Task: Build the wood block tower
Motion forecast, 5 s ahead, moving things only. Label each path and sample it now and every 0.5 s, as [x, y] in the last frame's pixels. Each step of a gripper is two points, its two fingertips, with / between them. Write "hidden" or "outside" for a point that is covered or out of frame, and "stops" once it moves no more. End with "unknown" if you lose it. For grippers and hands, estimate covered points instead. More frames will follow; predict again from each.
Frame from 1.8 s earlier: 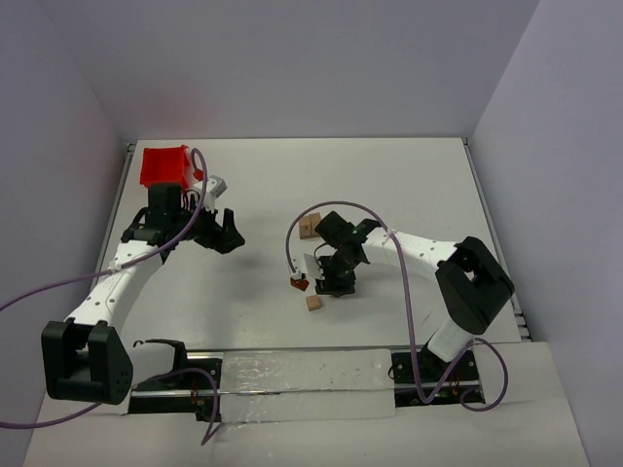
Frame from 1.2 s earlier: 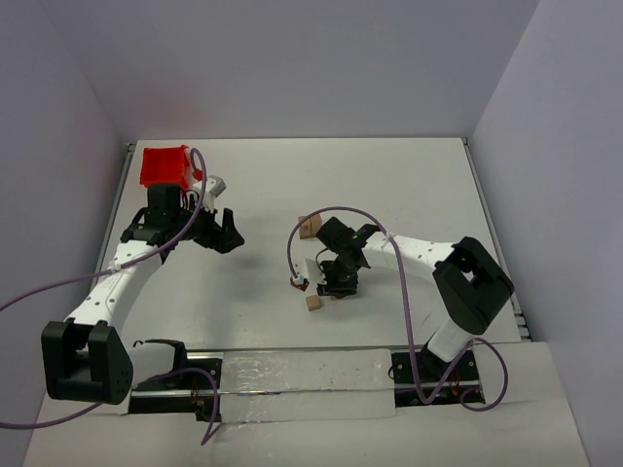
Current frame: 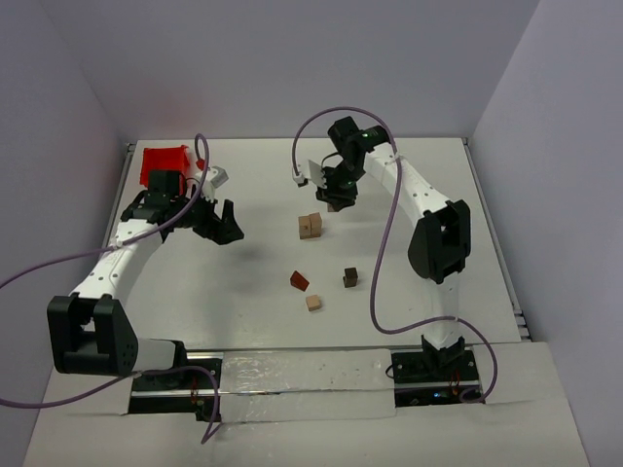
light wooden cube: [333, 205] [325, 208] [318, 210] [316, 213] stops
robot's right gripper: [335, 211]/[334, 200] [327, 217]/[324, 207] [319, 216]/[317, 206] [319, 220]/[316, 210] stops

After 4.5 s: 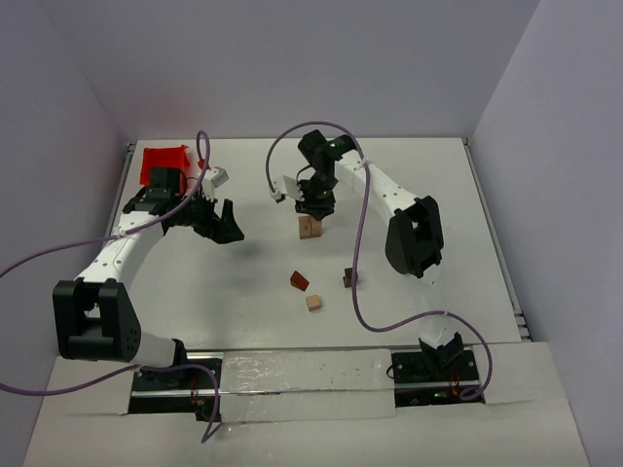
light wooden cube: [313, 303] [313, 303] [313, 303] [313, 303] [313, 303] [313, 303] [313, 303] [313, 303] [313, 303] [306, 290] [285, 254]
robot's left gripper: [225, 225]/[244, 236] [225, 225]/[244, 236] [225, 226]/[244, 237] [225, 224]/[243, 235] [224, 222]/[243, 234] [250, 227]/[265, 251] [307, 271]/[312, 296] [307, 282]/[312, 307] [311, 289]/[316, 311] [311, 295]/[313, 305] [275, 227]/[277, 237]
robot's right gripper: [317, 220]/[314, 211] [317, 221]/[314, 210] [317, 221]/[314, 211] [318, 225]/[314, 207] [317, 230]/[311, 203] [340, 205]/[343, 173] [378, 233]/[392, 209] [381, 239]/[396, 215] [385, 244]/[400, 219] [388, 245]/[403, 220] [382, 239]/[396, 217]

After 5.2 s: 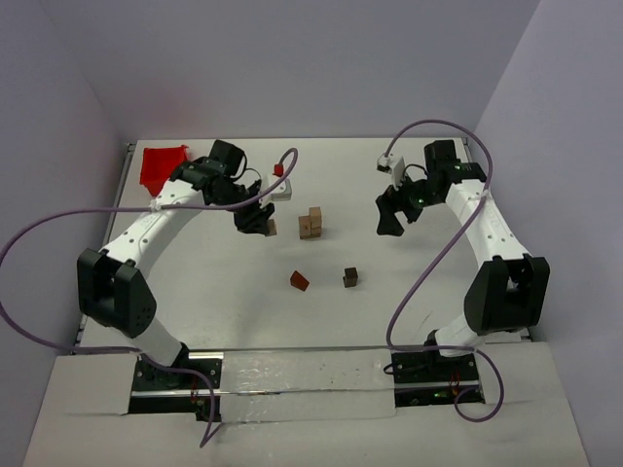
light wooden cube: [270, 228] [277, 217] [287, 211] [294, 216] [296, 216] [297, 215] [302, 216] stops
robot's left gripper: [268, 223]/[269, 232] [276, 212]/[277, 221] [286, 207]/[287, 216] [292, 212]/[294, 221] [295, 212]/[297, 221] [296, 212]/[298, 220] [300, 212]/[302, 220] [301, 211]/[303, 219] [302, 212]/[304, 220] [302, 205]/[306, 222] [287, 171]/[294, 198]
robot's right gripper: [378, 232]/[392, 211] [368, 224]/[384, 207] [367, 222]/[383, 204] [368, 222]/[384, 204] [368, 222]/[384, 204] [367, 222]/[384, 205] [367, 222]/[384, 205] [367, 223]/[384, 206] [367, 223]/[384, 206] [367, 223]/[384, 206] [372, 240]/[383, 218]

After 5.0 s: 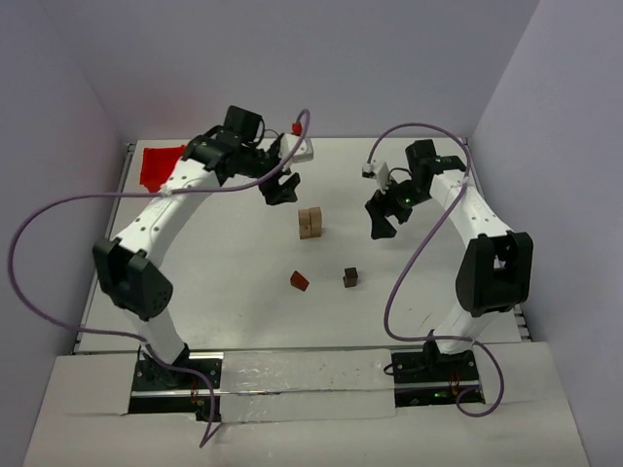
dark brown rectangular block: [350, 277] [350, 277] [350, 277] [350, 277] [368, 240] [363, 217] [349, 216] [340, 221] [333, 220] [325, 215] [316, 208]
robot's left gripper: [291, 174]/[297, 199] [255, 194]/[268, 220] [250, 199]/[264, 224] [249, 204]/[263, 229] [247, 203]/[262, 228] [257, 190]/[275, 215] [304, 203]/[315, 229] [326, 193]/[337, 219] [336, 196]/[347, 222] [341, 206]/[346, 217] [326, 211]/[329, 221]
robot's right gripper: [372, 237]/[384, 216] [358, 299]/[357, 268] [350, 287]/[352, 256] [349, 289]/[348, 267] [360, 270]/[362, 259] [370, 210]/[374, 205] [349, 215]/[350, 216] [344, 217]/[344, 220] [342, 212]/[343, 216] [342, 210]/[343, 215] [348, 194]/[351, 205]

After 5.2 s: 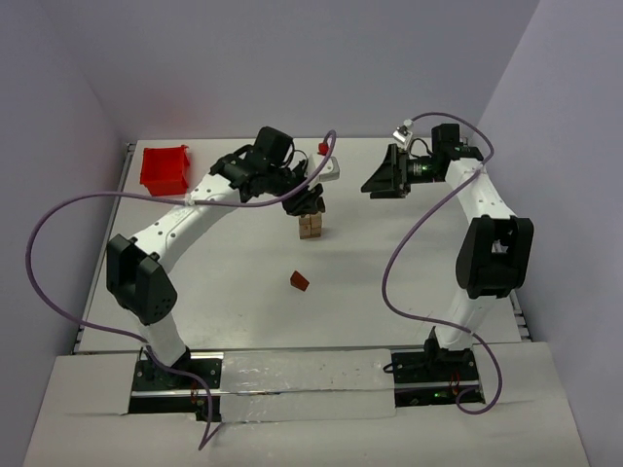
robot's left gripper: [315, 202]/[318, 212] [311, 206]/[312, 216] [313, 201]/[315, 210] [314, 203]/[315, 212] [311, 202]/[313, 211] [311, 202]/[313, 211] [312, 204]/[314, 212] [312, 204]/[314, 212] [313, 205]/[314, 213] [312, 204]/[315, 214] [314, 187]/[319, 213]
robot's right gripper: [360, 190]/[369, 196] [366, 203]/[380, 203] stops

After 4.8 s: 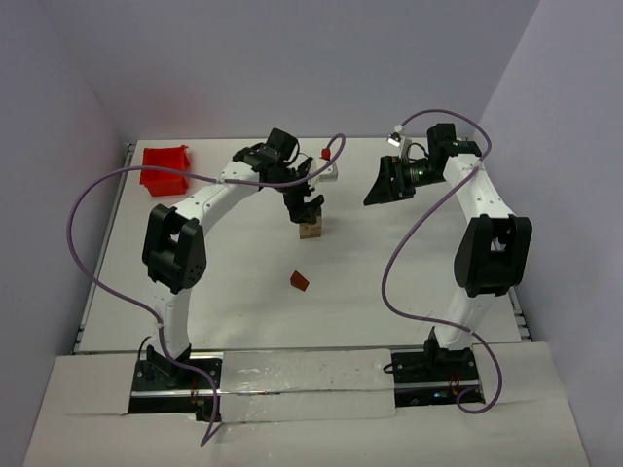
reddish-brown triangular block: [300, 281] [300, 281] [300, 281] [300, 281] [300, 281] [300, 281] [300, 281] [300, 281] [300, 282] [308, 278] [296, 213]
robot's left gripper: [311, 196]/[316, 222] [308, 176]/[316, 205] [289, 238]/[287, 269] [303, 261]/[302, 277] [302, 268]/[300, 285] [301, 272]/[299, 286] [301, 274]/[299, 284] [301, 274]/[298, 287] [300, 276]/[298, 286] [306, 271]/[305, 281] [289, 208]/[290, 215]
robot's right gripper: [364, 203]/[378, 201] [365, 205]/[379, 202] [372, 217]/[388, 208] [381, 226]/[398, 218] [388, 223]/[406, 217] [388, 223]/[406, 218] [388, 224]/[406, 218] [388, 224]/[406, 219] [388, 225]/[406, 218] [392, 217]/[411, 203] [372, 192]/[394, 158]

